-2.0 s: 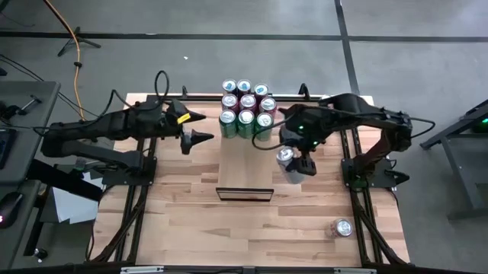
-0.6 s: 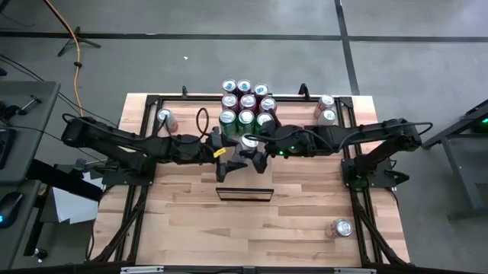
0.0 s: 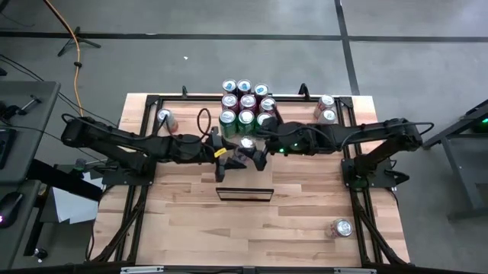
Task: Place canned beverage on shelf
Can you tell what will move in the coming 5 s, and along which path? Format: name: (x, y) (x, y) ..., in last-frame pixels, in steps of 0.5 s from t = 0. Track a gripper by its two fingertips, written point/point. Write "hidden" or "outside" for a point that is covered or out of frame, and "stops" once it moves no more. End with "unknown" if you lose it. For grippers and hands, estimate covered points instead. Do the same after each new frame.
silver Diet Coke can: (247, 148) (240, 153) (232, 159) (232, 157) (235, 153) (255, 158) (274, 170) (258, 149) (245, 148) stops
robot's left gripper: (242, 149)/(244, 158) (221, 141)/(220, 151) (234, 157)/(228, 167) (239, 152)/(235, 161) (240, 150)/(234, 161) (221, 131)/(220, 143) (203, 128)/(204, 139) (202, 115)/(209, 128) stops
robot's right gripper: (239, 148)/(248, 133) (257, 152)/(262, 133) (241, 152)/(238, 131) (234, 164)/(228, 144) (233, 160)/(228, 145) (251, 163)/(248, 148) (267, 172)/(269, 160) (250, 153)/(256, 142) (237, 150)/(247, 138) (236, 152)/(247, 138) (249, 151)/(258, 134)

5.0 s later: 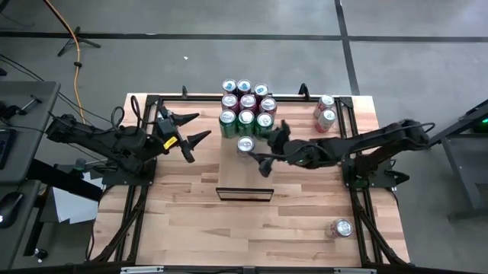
robot's left gripper: (200, 115)/(208, 128) (204, 123)/(210, 135) (219, 153)/(219, 154) (236, 153)/(236, 153) (236, 149)/(236, 149) (231, 144)/(231, 144) (230, 152)/(230, 152) (236, 155)/(236, 155) (237, 152)/(237, 152) stops
robot's right gripper: (249, 151)/(258, 134) (269, 155)/(271, 149) (258, 150)/(259, 150) (256, 144)/(256, 144) (255, 145)/(255, 145) (254, 151)/(254, 151) (255, 147)/(255, 147) (254, 140)/(254, 140) (253, 142)/(253, 142) (254, 143)/(254, 143) (254, 145)/(254, 145)

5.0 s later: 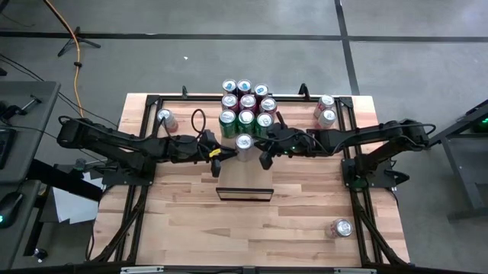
silver Diet Coke can: (245, 148) (246, 145) (246, 145) (245, 145) (240, 142) (239, 141) (236, 141) (233, 141) stops
robot's left gripper: (235, 151)/(235, 151) (235, 147)/(235, 147) (216, 139)/(216, 139) (194, 121)/(194, 121) (194, 121)/(194, 121) (194, 120)/(194, 120) (194, 118)/(194, 118) (194, 118)/(194, 118) (194, 116)/(194, 116) (193, 116)/(193, 116) (204, 133)/(204, 133)
robot's right gripper: (254, 145)/(254, 145) (257, 149)/(257, 149) (264, 149)/(264, 149) (254, 150)/(254, 150) (249, 148)/(249, 148) (250, 142)/(250, 142) (246, 137)/(246, 137) (244, 134)/(244, 134) (244, 141)/(244, 141) (244, 140)/(244, 140) (265, 132)/(265, 132)

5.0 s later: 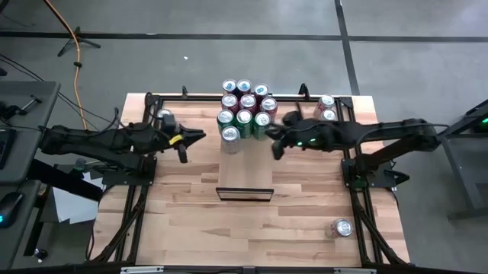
silver Diet Coke can: (323, 107) (323, 107) hidden (323, 107) (323, 107) (324, 106) (325, 99) (323, 92) (300, 104) (272, 134) (252, 154)
robot's left gripper: (204, 133)/(204, 133) (198, 124)/(198, 124) (198, 124)/(198, 124) (198, 123)/(198, 123) (197, 121)/(197, 121) (197, 121)/(197, 121) (197, 121)/(197, 121) (198, 121)/(198, 121) (205, 117)/(206, 127) (231, 129)/(229, 150) (239, 149)/(236, 167)
robot's right gripper: (265, 132)/(265, 132) (276, 125)/(276, 125) (285, 109)/(291, 105) (320, 93)/(337, 94) (320, 98)/(336, 100) (320, 100)/(335, 102) (316, 105)/(330, 106) (315, 86)/(329, 85) (293, 104)/(299, 96) (261, 148)/(260, 132) (248, 162)/(246, 145)

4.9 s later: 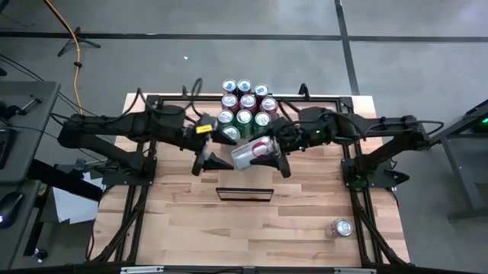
silver Diet Coke can: (253, 153) (247, 156) (245, 157) (237, 149) (230, 146) (226, 149) (223, 152) (225, 156) (238, 158) (261, 153) (258, 147)
robot's left gripper: (237, 145)/(234, 164) (241, 163)/(238, 179) (243, 163)/(241, 174) (233, 153)/(232, 166) (228, 147)/(227, 158) (227, 163)/(216, 170) (227, 170)/(215, 173) (233, 172)/(222, 175) (237, 167)/(224, 169) (235, 150)/(221, 158) (209, 127)/(211, 145)
robot's right gripper: (250, 160)/(249, 143) (243, 166)/(241, 148) (244, 167)/(241, 149) (254, 161)/(251, 137) (258, 163)/(257, 141) (246, 143)/(242, 121) (240, 156)/(230, 132) (239, 166)/(226, 143) (244, 161)/(235, 145) (268, 150)/(269, 135) (250, 150)/(257, 135)

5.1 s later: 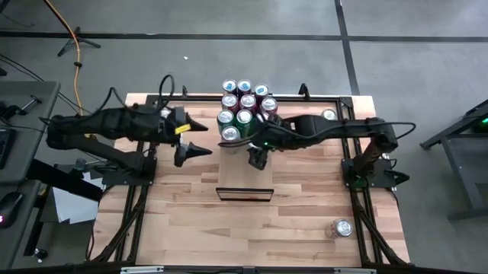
robot's left gripper: (208, 130)/(209, 148) (199, 127)/(203, 142) (203, 129)/(207, 145) (206, 131)/(211, 147) (211, 135)/(216, 150) (217, 140)/(223, 155) (225, 147)/(232, 163) (220, 140)/(221, 159) (208, 131)/(209, 150) (203, 127)/(203, 146) (202, 127)/(203, 146)
robot's right gripper: (249, 148)/(256, 134) (247, 144)/(256, 131) (246, 144)/(256, 132) (246, 144)/(255, 132) (245, 144)/(255, 132) (247, 143)/(257, 131) (249, 147)/(258, 135) (247, 147)/(256, 135) (246, 148)/(256, 134) (255, 145)/(260, 126) (260, 145)/(260, 127)

